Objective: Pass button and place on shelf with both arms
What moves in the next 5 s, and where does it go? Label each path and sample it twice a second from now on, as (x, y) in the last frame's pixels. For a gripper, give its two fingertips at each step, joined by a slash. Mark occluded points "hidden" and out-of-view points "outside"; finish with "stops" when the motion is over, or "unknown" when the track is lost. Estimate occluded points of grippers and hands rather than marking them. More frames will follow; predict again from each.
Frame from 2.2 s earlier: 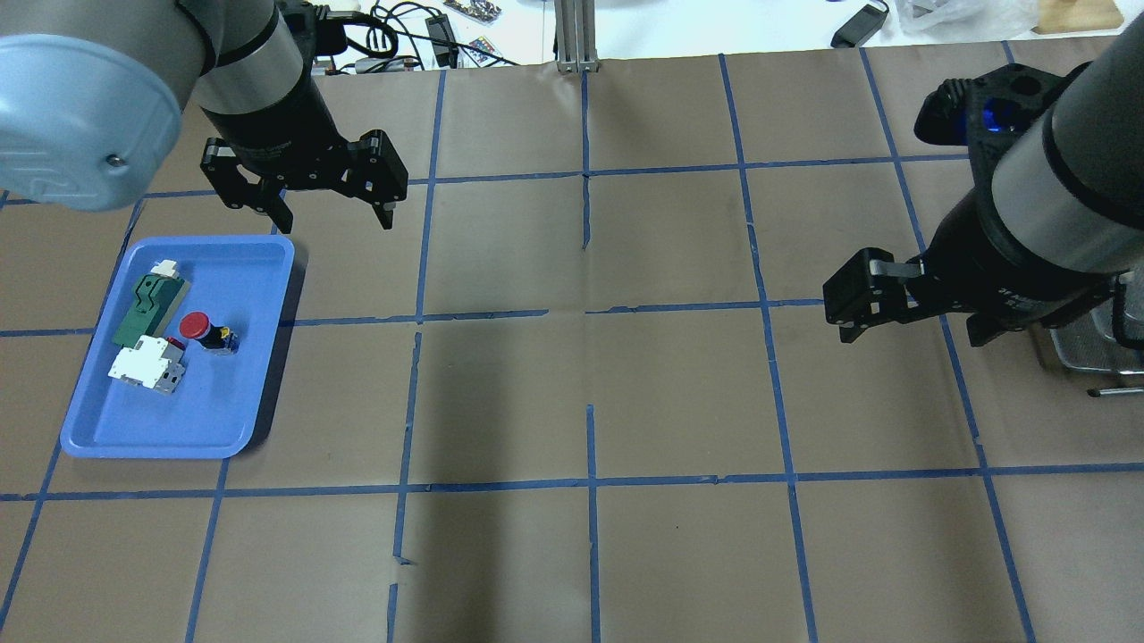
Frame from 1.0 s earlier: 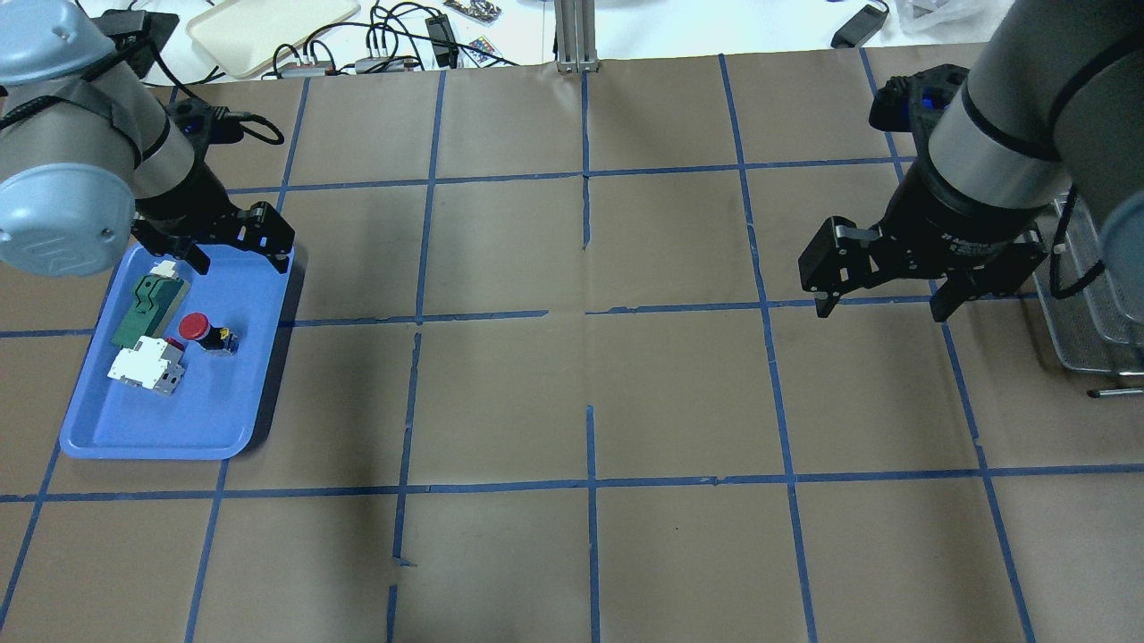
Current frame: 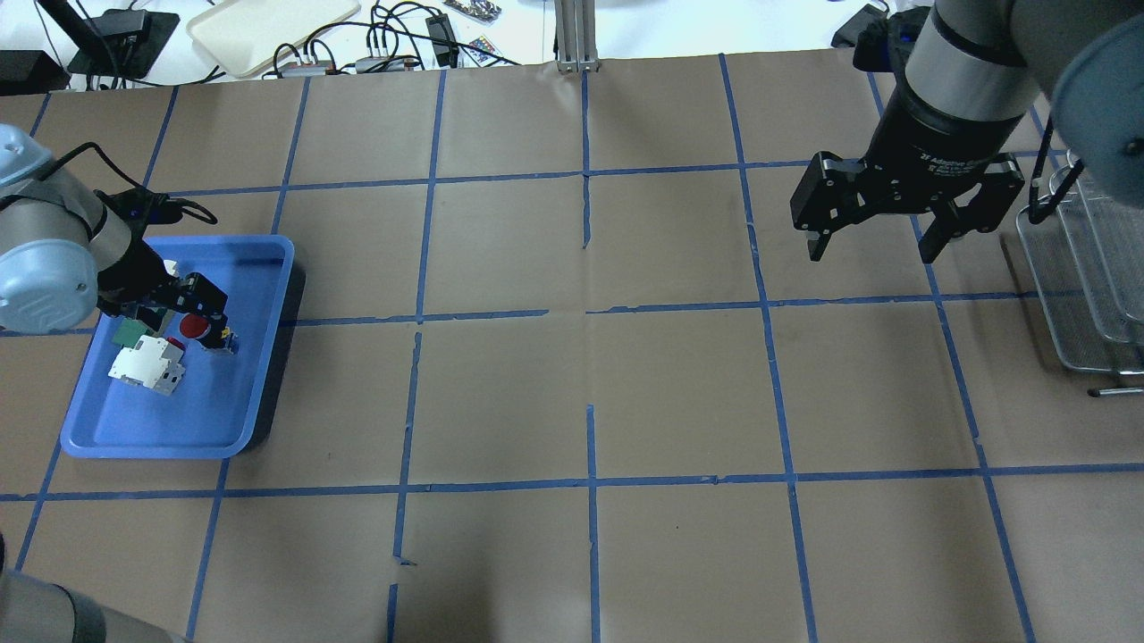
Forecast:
red push button: (207, 332) (207, 332) (207, 332) (207, 332) (209, 327) (250, 310) (401, 263) (553, 217) (642, 199) (696, 195) (707, 195)
robot's left gripper: (159, 324)/(220, 323) (169, 329)/(229, 326) (178, 319)/(238, 319) (177, 321)/(234, 321) (191, 322)/(219, 322) (218, 307)/(243, 305) (375, 253)/(394, 243) (542, 211)/(559, 195) (641, 193)/(663, 176) (677, 196)/(700, 177) (684, 194)/(706, 173)
robot's right gripper: (818, 253)/(920, 256) (818, 250)/(920, 252) (817, 247)/(918, 250) (816, 248)/(917, 251) (815, 248)/(916, 251) (820, 233)/(921, 238) (834, 212)/(933, 225) (847, 184)/(927, 232) (833, 121)/(882, 209) (807, 101)/(834, 199) (800, 126)/(818, 221)

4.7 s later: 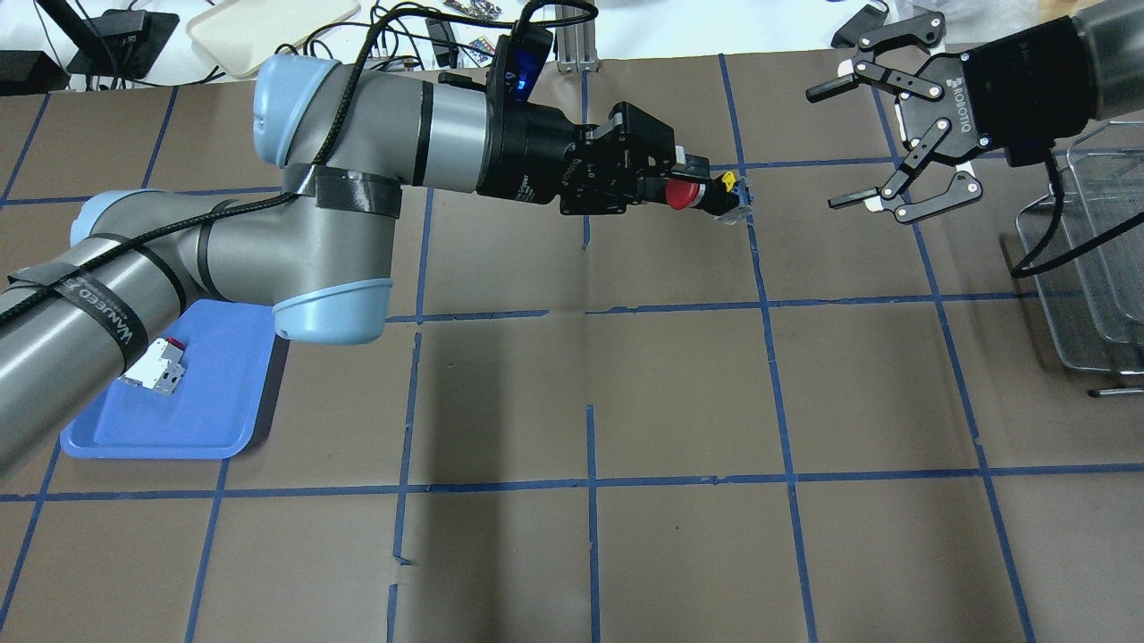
red push button: (706, 195) (708, 196) (710, 197) (712, 197) (713, 197) (713, 197) (712, 194) (719, 191) (731, 187) (743, 183) (864, 182)
robot's left gripper: (684, 195)/(707, 175) (686, 196)/(707, 175) (688, 197)/(709, 175) (690, 198)/(712, 175) (692, 198)/(713, 176) (692, 197)/(713, 175) (690, 194)/(712, 172) (690, 194)/(711, 172) (690, 195)/(712, 172) (668, 202)/(712, 153) (636, 180)/(689, 123)
robot's right gripper: (809, 100)/(829, 198) (792, 142)/(811, 237) (778, 157)/(796, 251) (772, 137)/(786, 230) (768, 145)/(778, 234) (751, 147)/(761, 234) (725, 152)/(736, 239) (719, 168)/(727, 229) (718, 183)/(722, 214) (730, 178)/(735, 209) (852, 165)/(860, 196)

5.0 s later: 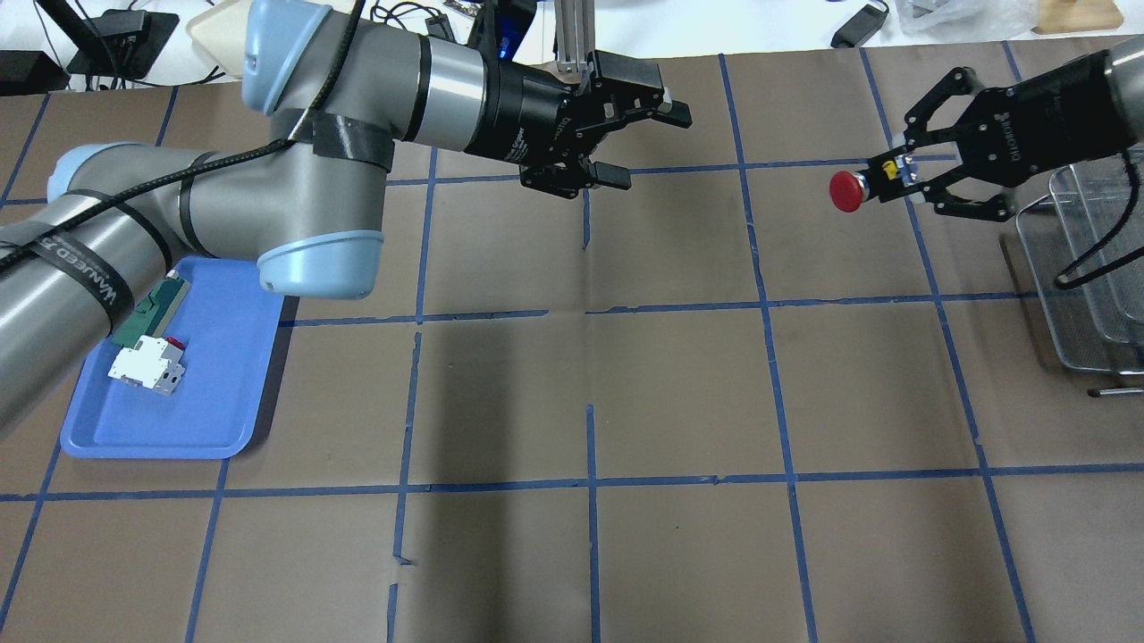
red push button: (870, 182) (1037, 206) hidden hidden hidden hidden hidden hidden hidden hidden hidden
robot's left gripper: (633, 178)/(688, 121) (561, 165)/(627, 111) (422, 165)/(496, 131) (345, 195)/(429, 173) (319, 192)/(406, 175) (308, 196)/(396, 181) (307, 196)/(395, 181) (304, 196)/(393, 183) (283, 197)/(373, 190) (266, 199)/(357, 191) (267, 199)/(358, 190)
robot's right gripper: (859, 164)/(867, 195) (1017, 179)/(1042, 198) (1140, 185)/outside outside outside outside outside (1011, 210)/(1123, 216) (823, 265)/(927, 266) (807, 287)/(911, 291) (829, 291)/(935, 305)

